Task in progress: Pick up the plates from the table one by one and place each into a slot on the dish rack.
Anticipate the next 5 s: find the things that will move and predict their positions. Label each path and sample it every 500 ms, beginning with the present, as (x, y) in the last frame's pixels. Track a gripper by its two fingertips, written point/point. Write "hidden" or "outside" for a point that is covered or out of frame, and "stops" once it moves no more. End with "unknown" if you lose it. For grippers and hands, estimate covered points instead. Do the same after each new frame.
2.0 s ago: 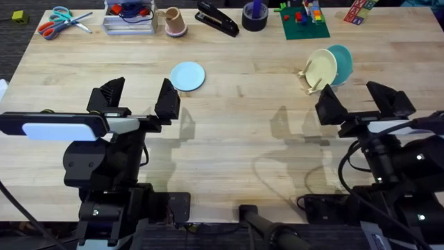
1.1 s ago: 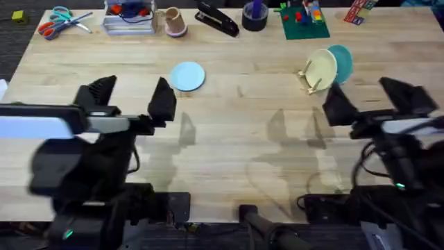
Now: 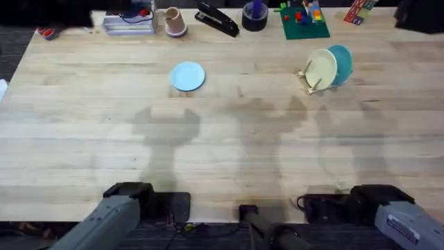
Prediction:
robot's left gripper: outside (107, 22)/(154, 22) (137, 29)/(137, 29) (143, 27)/(143, 27) (159, 45)/(159, 45) (170, 58)/(170, 58) (172, 61)/(172, 61) (173, 65)/(173, 65) (176, 72)/(176, 72) stops
robot's right gripper: (407, 8)/outside (369, 21)/(425, 15) (369, 22)/(423, 15) (369, 22)/(424, 15) (369, 21)/(424, 15) (369, 21)/(424, 15) (369, 21)/(424, 15) (369, 21)/(424, 15) (369, 21)/(424, 15) (369, 21)/(424, 15) (359, 21)/(409, 17)

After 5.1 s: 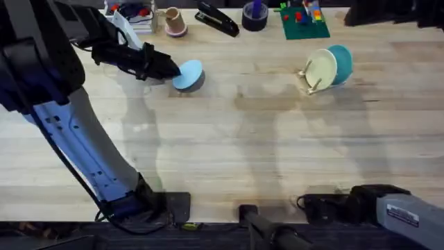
robot's right gripper: (351, 21)/(396, 19) (284, 30)/(316, 31) (228, 46)/(257, 49) (205, 55)/(233, 61) (188, 56)/(215, 69) (182, 60)/(207, 76) (180, 60)/(203, 79) (182, 62)/(202, 80) (191, 72)/(195, 77) (191, 72)/(191, 72) (190, 71)/(190, 71)

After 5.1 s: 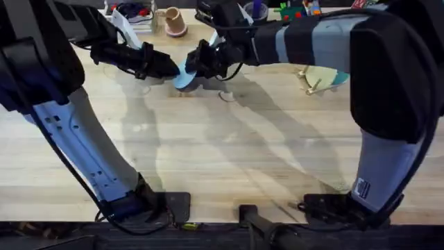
light blue plate: (185, 73) (190, 70) (209, 58) (244, 45) (295, 42) (342, 38) (371, 37) (393, 39) (402, 38) (401, 36) (397, 36)
robot's left gripper: (178, 71)/(178, 71) (174, 67)/(174, 67) (162, 53)/(162, 53) (150, 43)/(150, 43) (130, 58)/(131, 58) (97, 68)/(142, 63) stops
robot's right gripper: (190, 71)/(190, 71) (191, 72)/(191, 72) (211, 55)/(211, 55) (244, 39)/(244, 39) (302, 29)/(302, 29) (347, 36)/(347, 36) (379, 39)/(379, 39) (395, 37)/(395, 37) (407, 37)/(407, 37) (410, 37)/(410, 37) (402, 34)/(402, 34)

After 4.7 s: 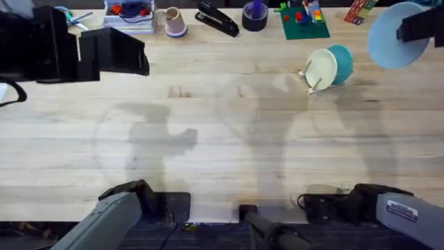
light blue plate: (399, 35) (396, 36) (390, 39) (383, 41) (375, 46) (367, 51) (362, 53) (358, 54) (351, 56) (346, 58) (343, 61)
robot's right gripper: (405, 33)/(405, 33) (402, 34)/(402, 34) (396, 35)/(396, 35) (388, 41)/(388, 41) (379, 45)/(379, 45) (371, 50)/(371, 50) (366, 50)/(366, 50) (361, 52)/(361, 52) (355, 54)/(355, 54) (350, 55)/(350, 55) (346, 58)/(346, 58)

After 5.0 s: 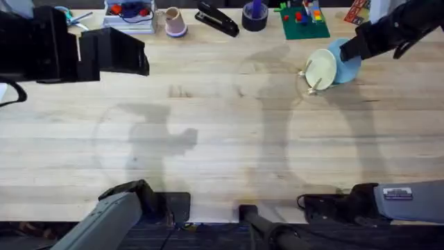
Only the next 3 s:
light blue plate: (343, 61) (339, 65) (339, 65) (331, 67) stops
robot's right gripper: (346, 58)/(346, 58) (341, 61)/(341, 61) (341, 61)/(341, 61) (339, 61)/(344, 60) (339, 61)/(344, 59) (352, 49)/(372, 42) (372, 64)/(425, 46)

